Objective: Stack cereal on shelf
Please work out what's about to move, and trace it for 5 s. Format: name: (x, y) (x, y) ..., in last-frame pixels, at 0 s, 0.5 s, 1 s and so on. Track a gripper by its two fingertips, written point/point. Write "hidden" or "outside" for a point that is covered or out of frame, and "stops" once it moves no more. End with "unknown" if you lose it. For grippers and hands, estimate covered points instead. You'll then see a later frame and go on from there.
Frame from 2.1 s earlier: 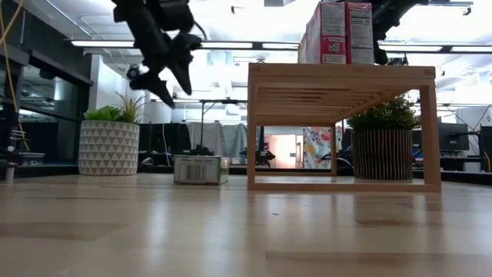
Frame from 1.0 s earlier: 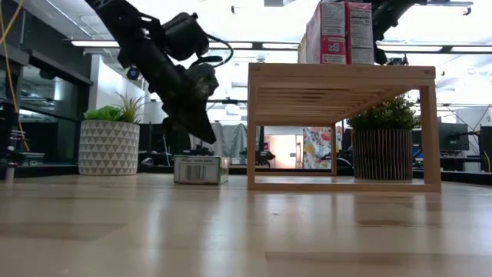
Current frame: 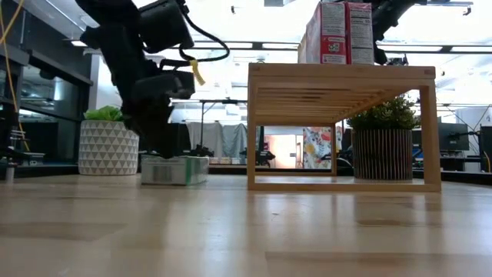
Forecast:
green cereal box: (176, 170) (131, 169) (121, 168) (121, 168) (151, 168) (165, 168) (170, 168) stops
robot's left gripper: (158, 169)/(158, 169) (118, 136)/(118, 136) (110, 139)/(110, 139) (70, 159)/(70, 159) (132, 172)/(132, 172) (147, 143)/(147, 143) (150, 141)/(150, 141) (156, 139)/(156, 139) (156, 141)/(156, 141) (154, 152)/(154, 152) (149, 151)/(149, 151)

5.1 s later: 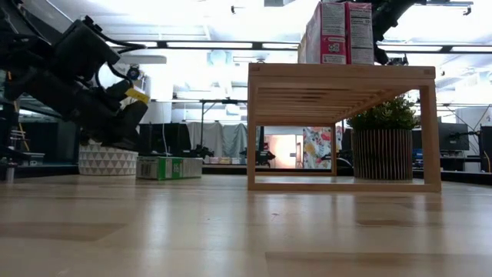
green cereal box: (170, 168) (170, 168) (166, 168) (162, 168) (162, 168) (161, 168) (159, 149) (172, 168) stops
robot's left gripper: (148, 151)/(148, 151) (155, 147)/(155, 147) (158, 158)/(158, 158) (149, 158)/(149, 158) (151, 146)/(151, 146) (139, 158)/(139, 158) (125, 169)/(125, 169) (127, 166)/(127, 166) (129, 163)/(129, 163) (139, 153)/(139, 153) (183, 99)/(183, 99)

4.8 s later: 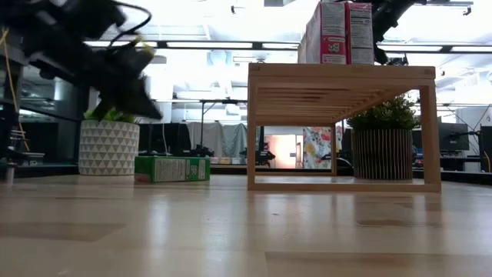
green cereal box: (172, 168) (172, 168) (167, 168) (162, 168) (154, 168) (150, 168) (155, 168) (161, 168) stops
robot's left gripper: (162, 117)/(162, 117) (206, 130)/(206, 130) (218, 150)/(218, 150) (216, 166)/(216, 166) (165, 172)/(165, 172) (110, 143)/(110, 143) (113, 161)/(113, 161) (143, 145)/(143, 145) (148, 129)/(148, 129) (173, 107)/(173, 107) (214, 120)/(214, 120)
robot's right gripper: (338, 75)/(338, 75) (337, 74)/(337, 74) (337, 74)/(337, 74) (337, 74)/(337, 74) (337, 74)/(337, 74) (337, 75)/(337, 75) (337, 75)/(337, 75) (337, 74)/(337, 74) (337, 74)/(337, 74) (346, 81)/(346, 81) (349, 82)/(349, 82)

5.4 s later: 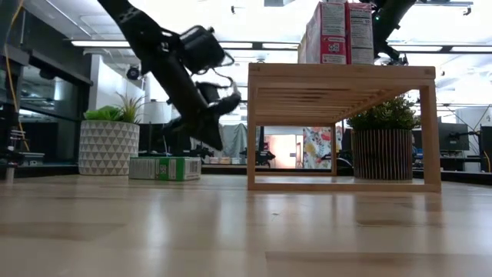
green cereal box: (165, 168) (163, 168) (148, 168) (111, 168) (111, 168) (112, 168) (115, 168) (117, 168) (135, 168) (146, 168) (146, 168)
robot's left gripper: (221, 151)/(221, 151) (207, 162)/(207, 162) (194, 172)/(194, 172) (142, 144)/(142, 144) (39, 124)/(39, 124) (95, 151)/(95, 151) (129, 136)/(129, 136) (82, 164)/(82, 164) (142, 164)/(142, 164) (178, 118)/(178, 118) (106, 128)/(106, 128)

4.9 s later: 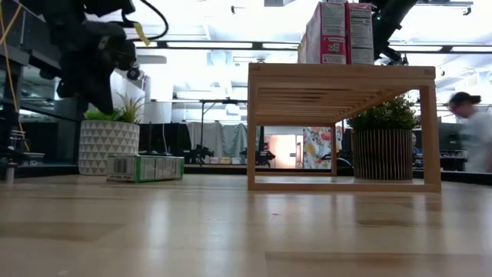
green cereal box: (146, 168) (146, 168) (184, 168) (191, 168) (191, 168) (191, 168) (187, 167) (181, 163) (179, 156) (184, 153) (189, 162)
robot's left gripper: (110, 115)/(110, 115) (114, 176)/(114, 176) (164, 160)/(164, 160) (179, 119)/(179, 119) (178, 136)/(178, 136) (179, 154)/(179, 154) (171, 157)/(171, 157) (156, 162)/(156, 162) (153, 161)/(153, 161) (155, 150)/(155, 150) (167, 136)/(167, 136)

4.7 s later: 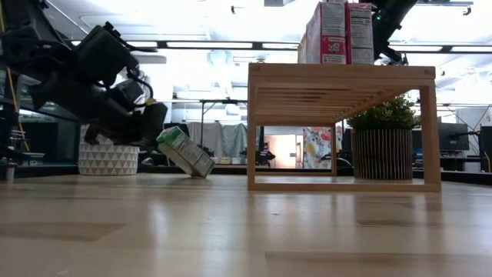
green cereal box: (186, 152) (191, 168) (187, 168) (183, 168) stops
robot's left gripper: (158, 146)/(158, 146) (171, 134)/(171, 134) (198, 133)/(198, 133) (227, 153)/(227, 153) (207, 154)/(207, 154) (205, 146)/(205, 146) (200, 164)/(200, 164) (214, 142)/(214, 142) (206, 153)/(206, 153) (187, 165)/(187, 165) (207, 139)/(207, 139)

